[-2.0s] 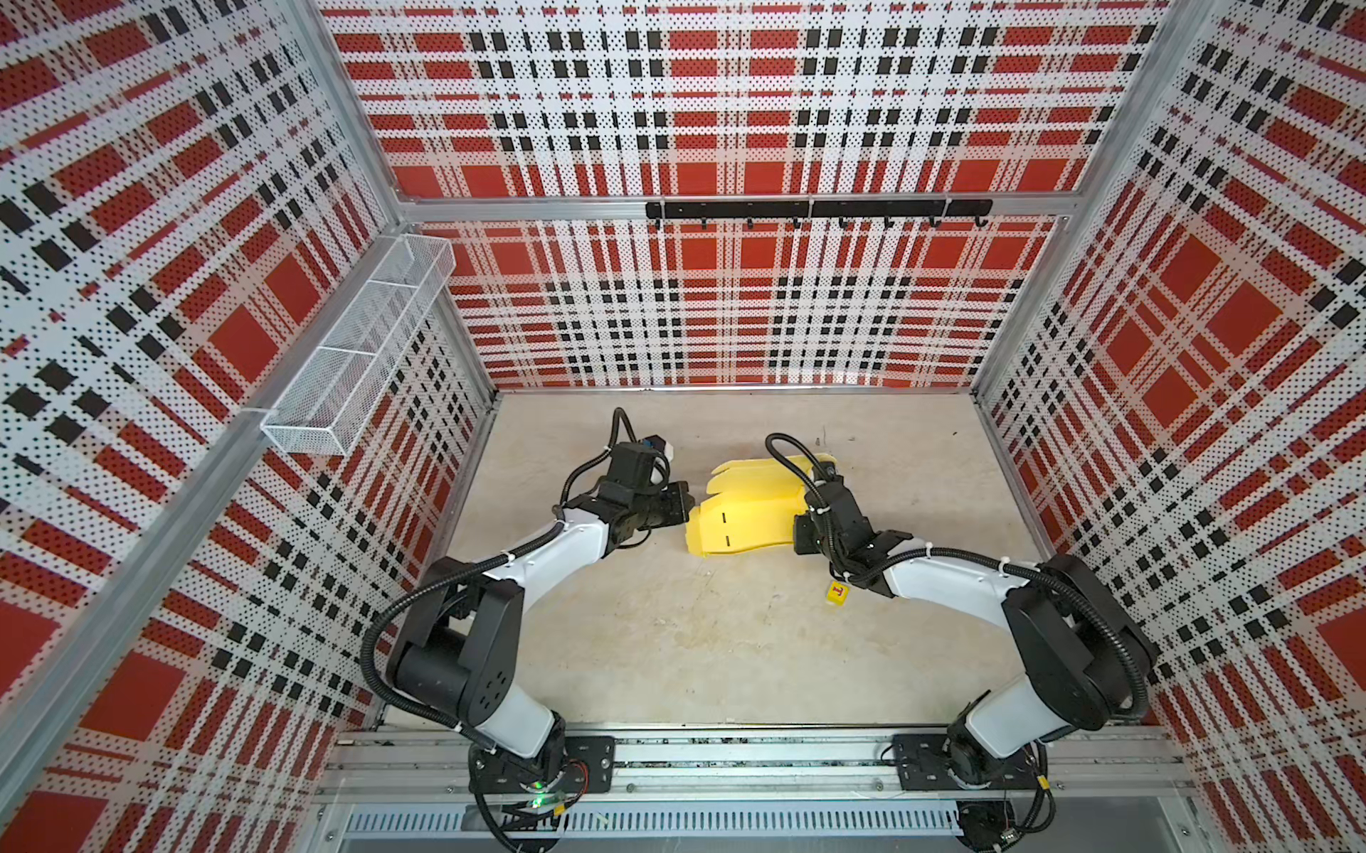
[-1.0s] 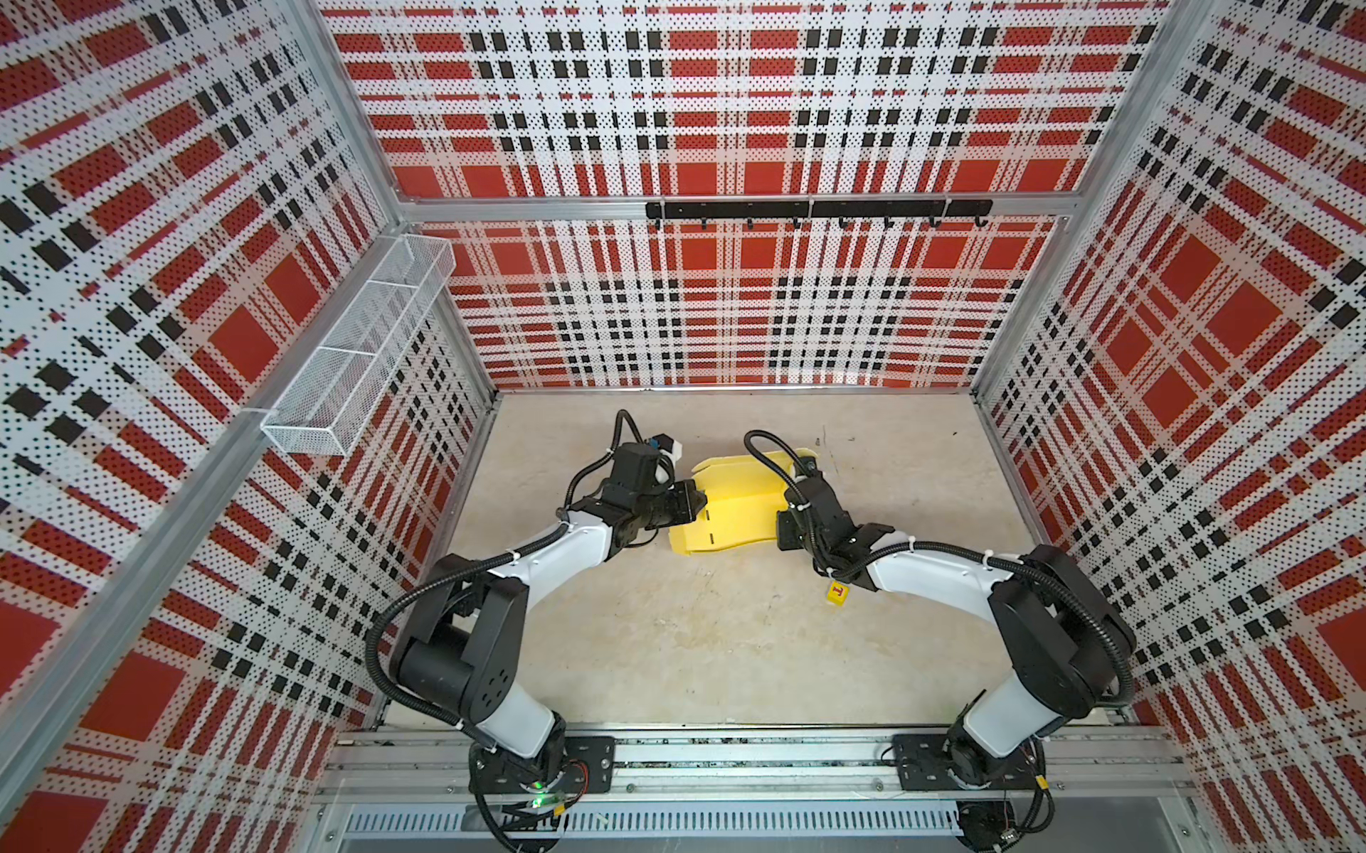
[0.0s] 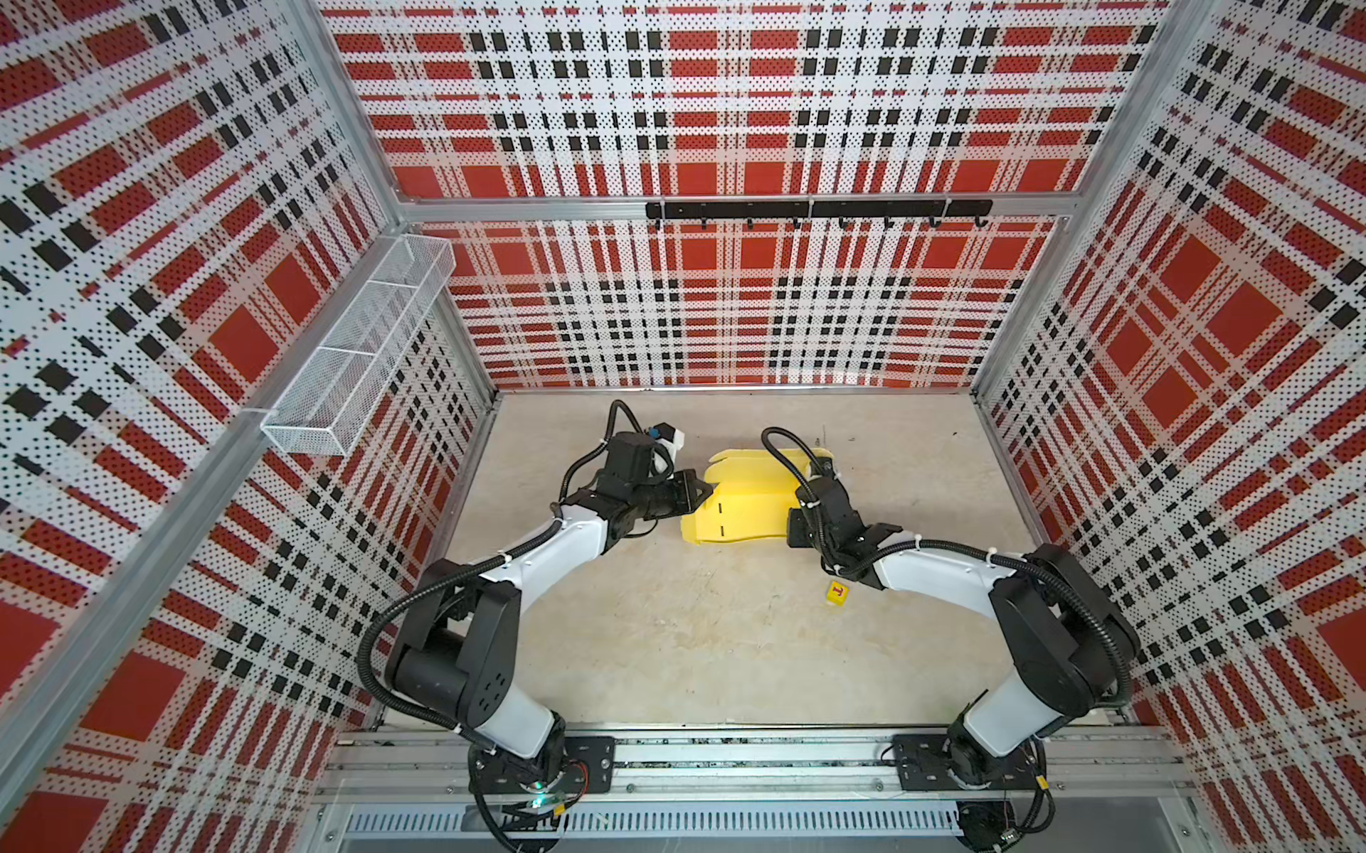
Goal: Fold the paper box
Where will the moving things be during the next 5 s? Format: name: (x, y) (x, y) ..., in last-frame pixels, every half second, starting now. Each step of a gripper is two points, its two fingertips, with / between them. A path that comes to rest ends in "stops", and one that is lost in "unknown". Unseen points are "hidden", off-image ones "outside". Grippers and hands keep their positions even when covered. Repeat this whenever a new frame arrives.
yellow paper box: (749, 497) (749, 495) (750, 496) (753, 494) (753, 490) (753, 490) (745, 490) (738, 493) (737, 492) (766, 478) (806, 454)
robot's right gripper: (800, 513)/(802, 513) (798, 513)/(800, 513) (801, 514)/(803, 514) (805, 513)/(807, 513) (808, 507)/(810, 507) (808, 508)/(810, 508) (801, 506)/(803, 506) (792, 505)/(794, 505) (792, 508)/(794, 508) (809, 502)/(811, 503) (860, 486)/(862, 487)

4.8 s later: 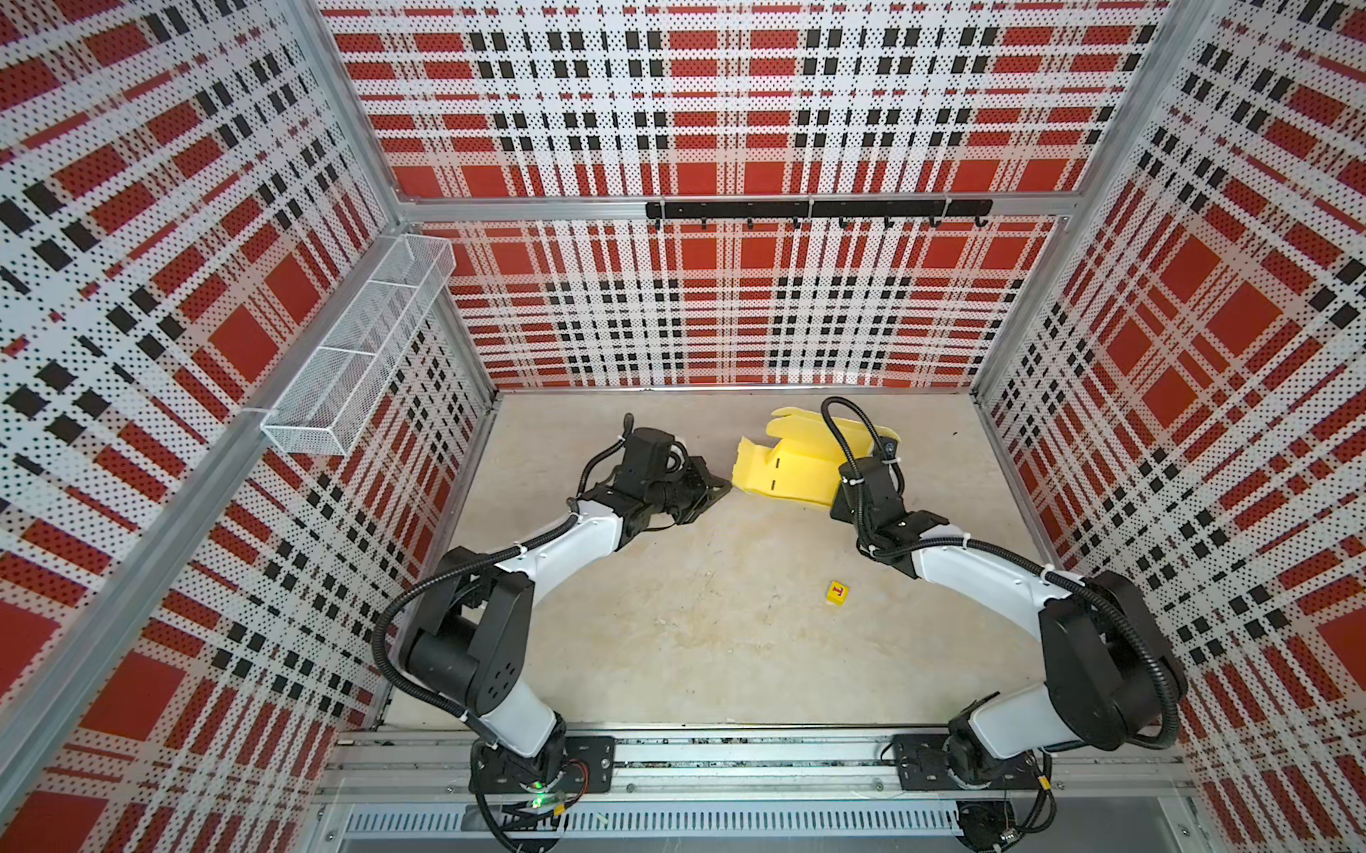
yellow paper box: (807, 458) (804, 448) (790, 457) (777, 465) (773, 469) (800, 463) stops
robot's left gripper: (730, 486)/(730, 486) (741, 492)/(741, 492) (740, 495)/(740, 495) (741, 489)/(741, 489) (749, 495)/(749, 495) (745, 476)/(750, 471) (682, 459)/(697, 445) (695, 464)/(711, 446) (722, 469)/(736, 456) (730, 471)/(742, 460) (694, 458)/(703, 446)
robot's right gripper: (853, 490)/(855, 490) (849, 481)/(851, 481) (831, 487)/(833, 488) (814, 492)/(816, 492) (811, 493)/(813, 493) (841, 491)/(843, 491) (847, 489)/(849, 490) (840, 485)/(842, 485) stops

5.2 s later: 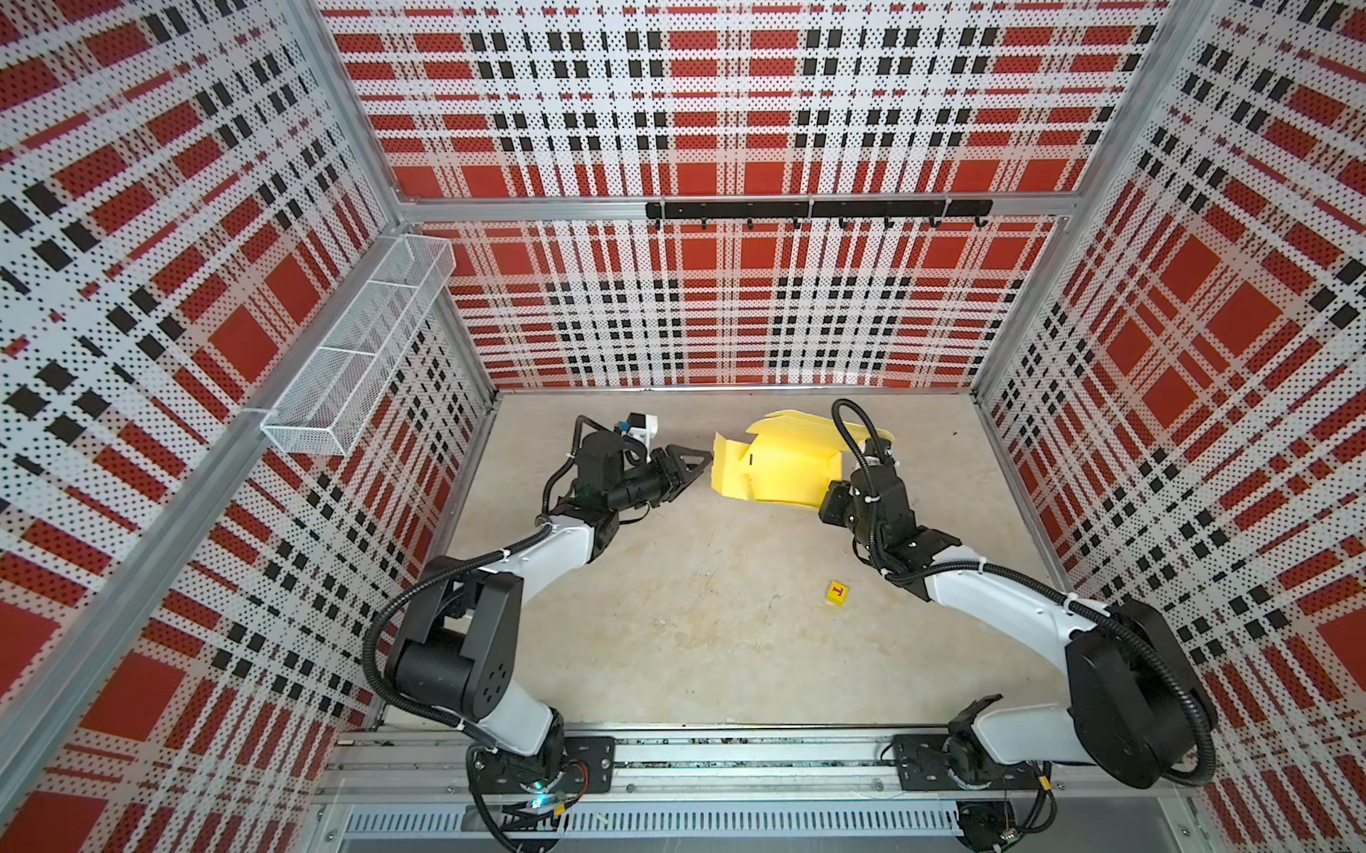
yellow paper box: (792, 461) (798, 461) (796, 463) (793, 465) (785, 470) (776, 476) (770, 484) stops
robot's left gripper: (701, 467)/(710, 457) (723, 479)/(731, 471) (728, 477)/(739, 469) (734, 489)/(743, 484) (733, 492)/(743, 488) (732, 500)/(748, 497) (726, 512)/(747, 510) (722, 518)/(744, 518) (725, 521)/(751, 521) (723, 514)/(748, 513) (727, 511)/(747, 508)
robot's right gripper: (833, 484)/(834, 485) (830, 487)/(832, 487) (828, 489)/(829, 490) (825, 492)/(827, 492) (819, 494)/(820, 495) (815, 506)/(817, 507) (809, 513)/(811, 513) (803, 526)/(805, 526) stops

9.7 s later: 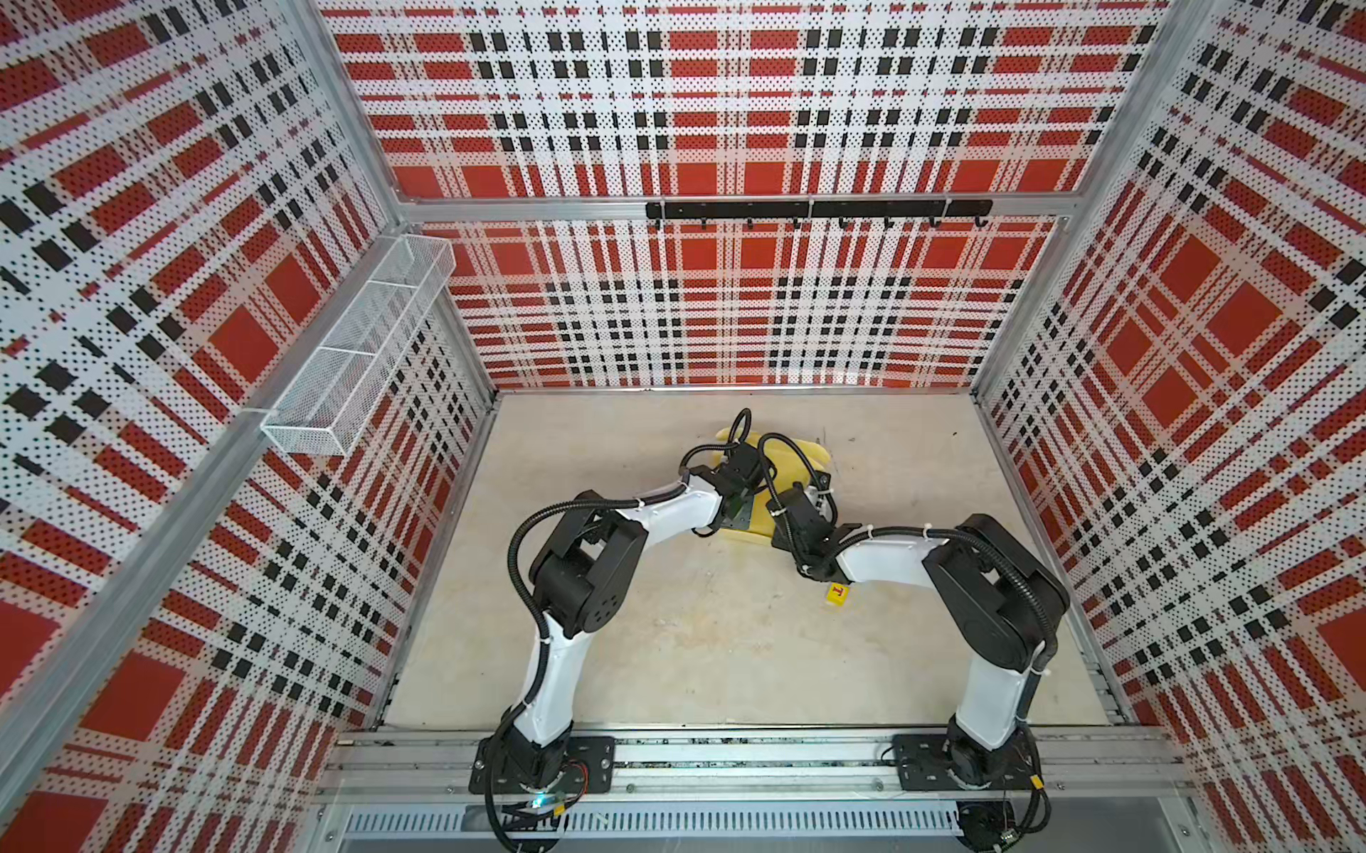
robot's left gripper: (722, 509)/(724, 510) (717, 512)/(732, 515) (714, 503)/(740, 507) (693, 518)/(724, 522) (657, 477)/(695, 478) (651, 479)/(692, 483) (651, 478)/(694, 486) (644, 480)/(686, 491) stops
robot's right gripper: (794, 524)/(796, 525) (794, 524)/(796, 524) (793, 524)/(794, 525) (793, 524)/(794, 525) (791, 524)/(797, 525) (789, 515)/(802, 519) (802, 521)/(826, 529) (827, 534)/(878, 549) (834, 564)/(880, 580) (837, 590)/(874, 609) (828, 582)/(859, 597)

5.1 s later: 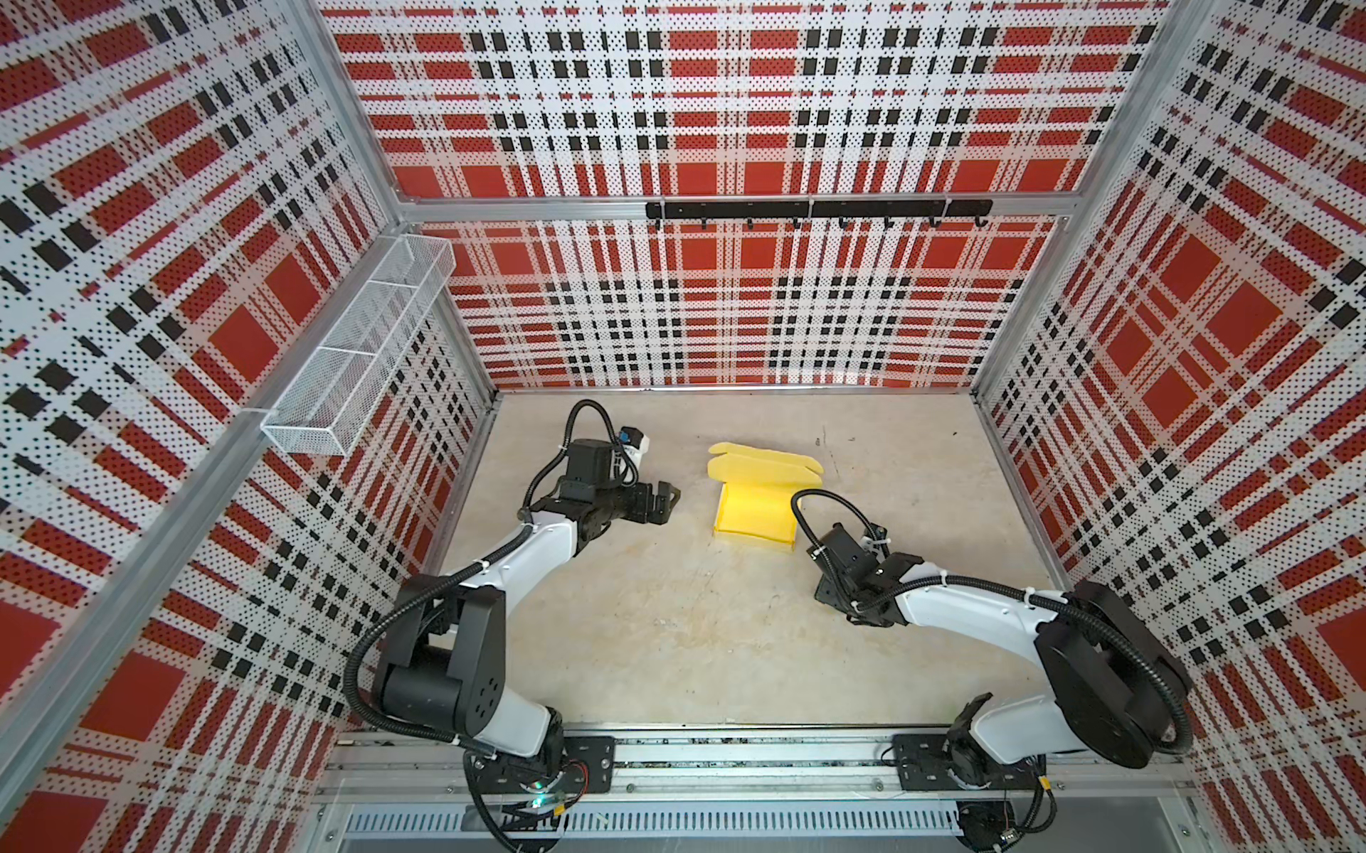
robot's left gripper: (636, 485)/(678, 495) (636, 487)/(678, 496) (636, 488)/(678, 497) (636, 488)/(678, 497) (636, 488)/(678, 497) (636, 487)/(678, 496) (636, 487)/(678, 496) (636, 487)/(678, 496) (637, 487)/(679, 496) (654, 434)/(691, 451) (665, 427)/(699, 443)
robot's right gripper: (828, 585)/(858, 599) (824, 585)/(847, 595) (827, 587)/(843, 593) (823, 569)/(838, 574) (789, 514)/(804, 516) (756, 504)/(770, 504) (752, 518)/(766, 519) (745, 512)/(765, 513) (766, 499)/(793, 502) (806, 500)/(852, 506) (844, 495)/(894, 507)

